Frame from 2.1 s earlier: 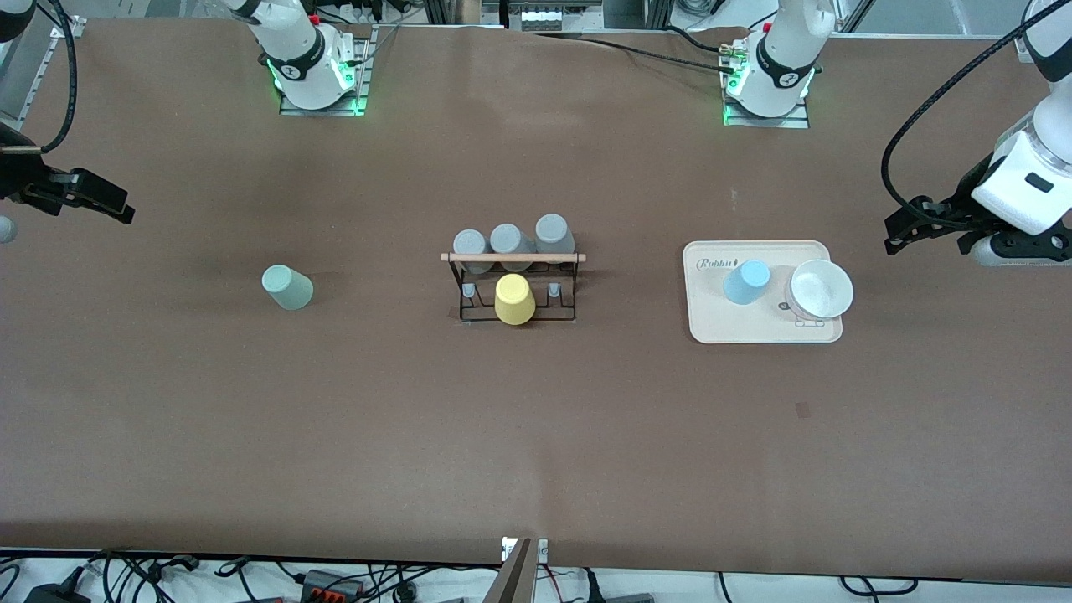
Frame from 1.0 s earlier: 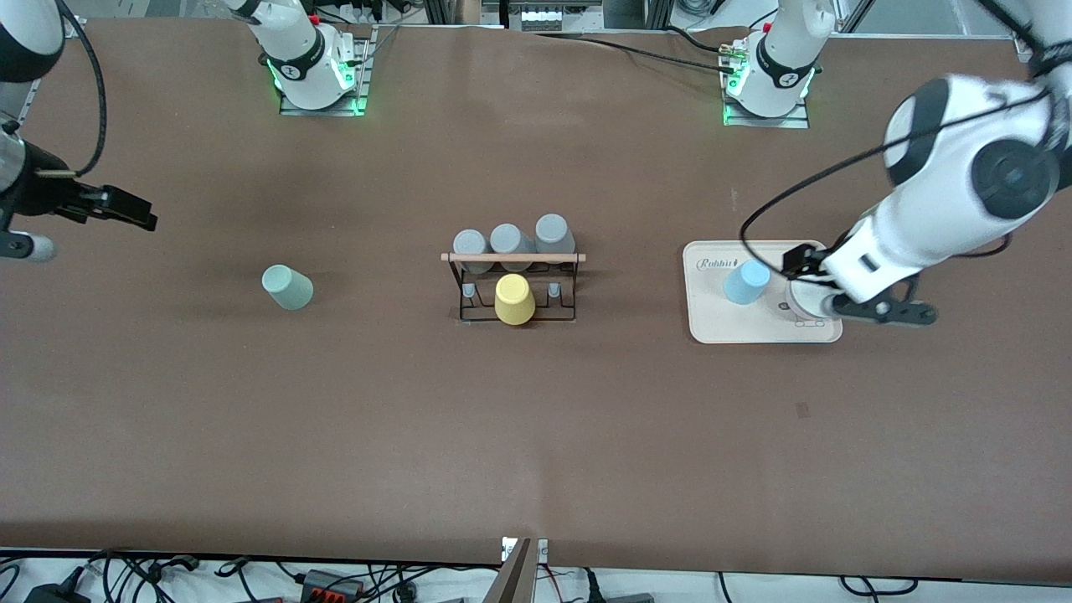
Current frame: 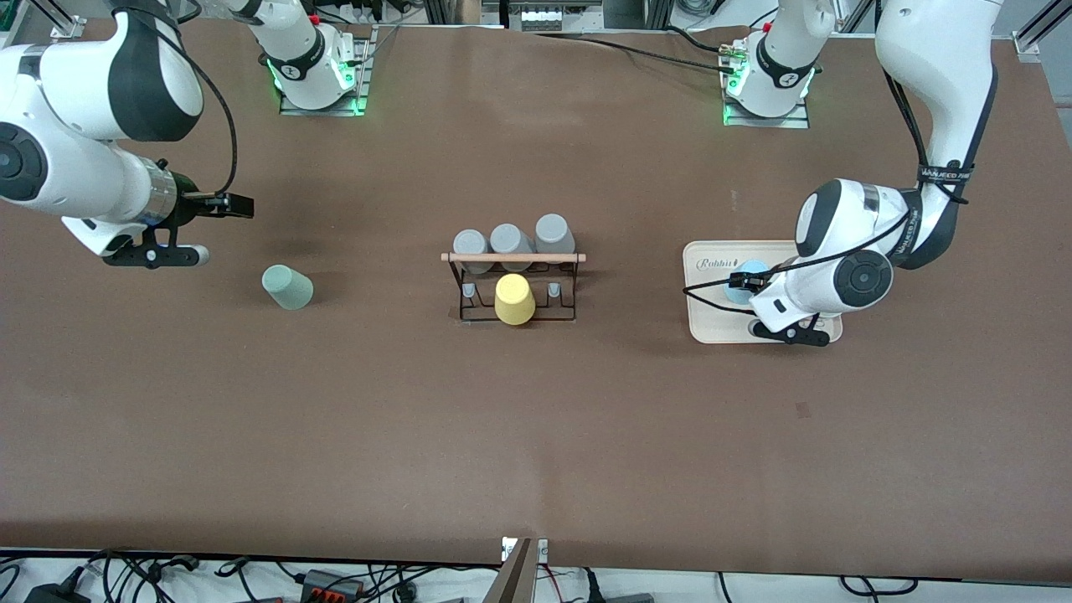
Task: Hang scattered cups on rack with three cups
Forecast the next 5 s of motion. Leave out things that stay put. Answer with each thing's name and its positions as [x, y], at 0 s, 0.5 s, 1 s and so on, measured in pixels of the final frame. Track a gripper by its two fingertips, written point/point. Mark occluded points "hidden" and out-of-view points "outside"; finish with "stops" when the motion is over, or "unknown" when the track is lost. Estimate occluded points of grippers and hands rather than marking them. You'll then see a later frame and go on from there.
light blue cup: [747, 281] [747, 281] [747, 281] [747, 281] [754, 297] [736, 328] [677, 330] [608, 304] [571, 293] hidden hidden
robot's left gripper: [739, 285]/[784, 291] [733, 272]/[777, 278] [733, 271]/[777, 277] [737, 270]/[769, 275] [744, 280]/[775, 285] [746, 313]/[781, 320] [666, 308]/[704, 319] [595, 276]/[632, 283] [560, 266]/[596, 268] [545, 261]/[581, 261] [540, 261]/[575, 261]
robot's right gripper: [193, 212]/[247, 213] [200, 205]/[254, 205] [201, 205]/[255, 205] [217, 216]/[270, 214] [253, 250]/[302, 245] [234, 262]/[282, 258] [247, 275]/[293, 271] [253, 278]/[297, 275] stops

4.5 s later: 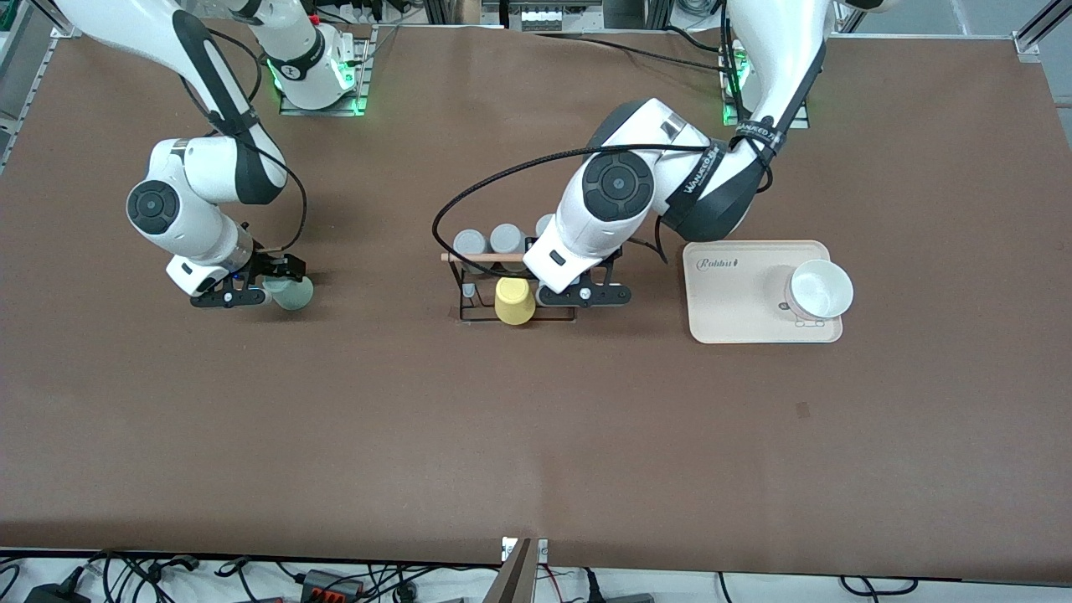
mint green cup: [288, 286] [288, 287] [288, 288] [288, 288] [286, 290] [285, 285] [307, 268] [382, 263] [441, 273] [471, 282] [471, 290]
robot's left gripper: [545, 261]/[581, 261] [540, 261]/[575, 261] [537, 270]/[571, 270] [539, 277]/[574, 276] [544, 277]/[595, 274] [683, 314]/[741, 303] [776, 312]/[841, 306] [906, 287]/[977, 285] [906, 264]/[974, 260] [896, 258]/[961, 254] [900, 258]/[966, 255]
robot's right gripper: [254, 281]/[298, 279] [255, 282]/[298, 280] [255, 283]/[298, 281] [255, 284]/[298, 281] [264, 285]/[295, 283] [264, 286]/[295, 284] [270, 254]/[306, 252] [364, 247]/[403, 246] [429, 259]/[466, 260] [448, 268]/[484, 268] [450, 278]/[485, 278]

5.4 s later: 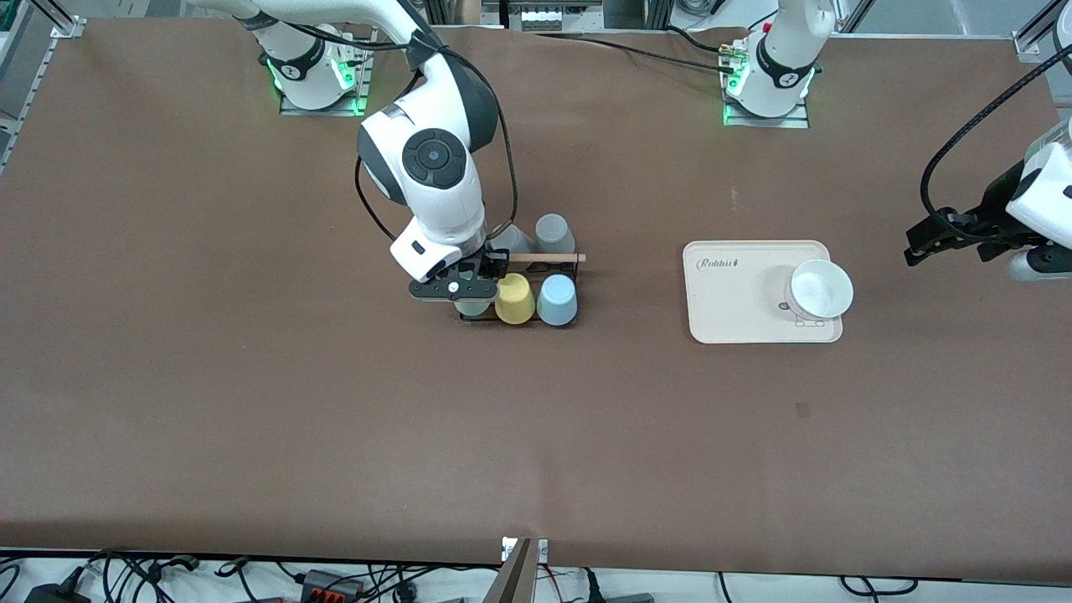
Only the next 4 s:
robot's left gripper: [909, 260]/[977, 256] [897, 253]/[964, 251] [894, 255]/[961, 252] stops
robot's right gripper: [452, 281]/[486, 282] [454, 286]/[488, 287] [447, 286]/[493, 287] [443, 285]/[493, 287] [384, 272]/[440, 274] [231, 279]/[291, 286] [84, 254]/[151, 265] [51, 224]/[119, 232] [61, 229]/[127, 235]

